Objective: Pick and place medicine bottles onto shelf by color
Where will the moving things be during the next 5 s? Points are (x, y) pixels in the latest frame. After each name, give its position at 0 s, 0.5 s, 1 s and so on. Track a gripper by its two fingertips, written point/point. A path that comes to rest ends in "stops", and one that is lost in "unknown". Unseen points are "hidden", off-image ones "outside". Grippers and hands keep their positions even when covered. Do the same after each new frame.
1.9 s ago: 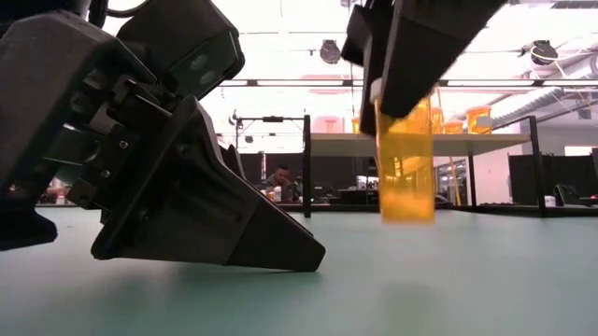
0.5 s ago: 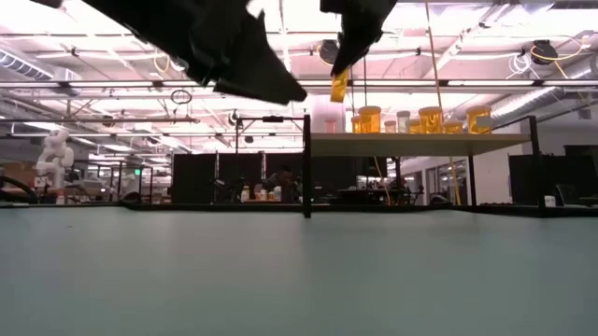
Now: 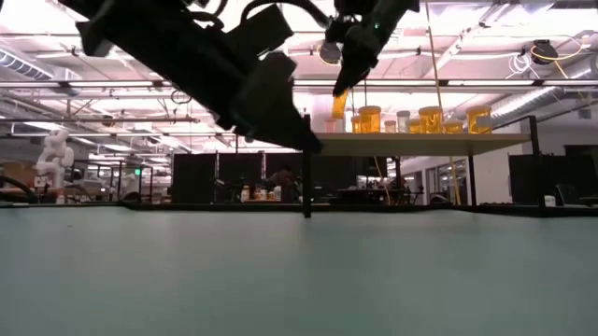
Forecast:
slim amber pill bottle: (340, 102) (335, 121) (334, 118) (334, 115) (334, 121) stops
robot's left gripper: (304, 145)/(321, 148) (305, 130)/(319, 133) (259, 108)/(271, 103) (244, 118)/(255, 112) (245, 116)/(256, 109) (244, 115)/(254, 108) (243, 114)/(253, 106) (239, 109)/(247, 98) stops
robot's right gripper: (334, 93)/(335, 96) (331, 117)/(332, 119) (329, 119)/(330, 121) (329, 106)/(330, 109) (329, 109)/(330, 114) (325, 112)/(326, 117) (319, 94)/(319, 99) (337, 91)/(335, 95) (336, 125)/(336, 125) stops

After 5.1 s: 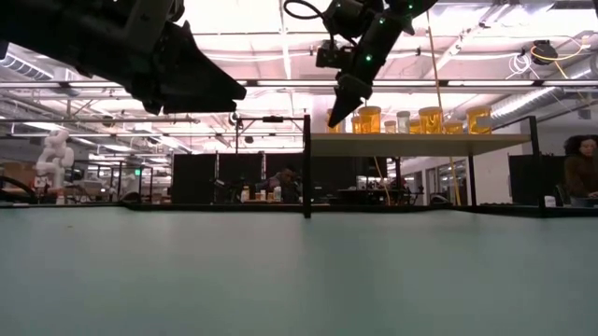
robot's left gripper: (237, 106)/(246, 94) (238, 72)/(244, 57) outside (230, 20)/outside (238, 30)/(242, 12) (223, 63)/(226, 46) (213, 62)/(206, 47) (207, 77)/(207, 76) (212, 92)/(212, 92) stops
robot's right gripper: (331, 126)/(331, 126) (341, 106)/(341, 106) (369, 47)/(368, 48) (415, 38)/(413, 40) (440, 67)/(437, 68) (438, 65)/(435, 66) (441, 69)/(438, 70) (456, 74)/(456, 74) (460, 75)/(460, 75) (481, 67)/(481, 67) (485, 67)/(485, 67)

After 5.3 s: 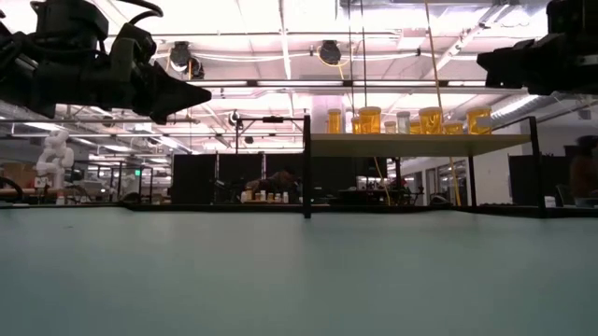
robot's left gripper: (212, 95)/(212, 94) (212, 95)/(212, 94) (212, 97)/(212, 96) (212, 98)/(212, 97) (213, 96)/(212, 96) (211, 104)/(211, 104) (195, 104)/(195, 104) (174, 107)/(174, 107) (153, 87)/(153, 87) (153, 88)/(153, 87) (146, 84)/(146, 84)
robot's right gripper: (480, 72)/(480, 72) (472, 81)/(472, 81) (466, 87)/(466, 87) (477, 87)/(477, 87) stops

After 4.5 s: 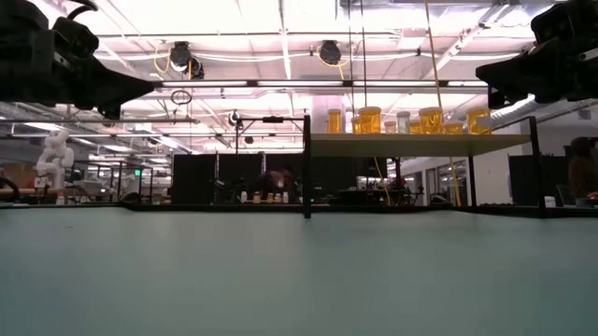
robot's left gripper: (153, 88)/(153, 87) (146, 84)/(146, 84) (141, 80)/(140, 80) (134, 75)/(134, 75) stops

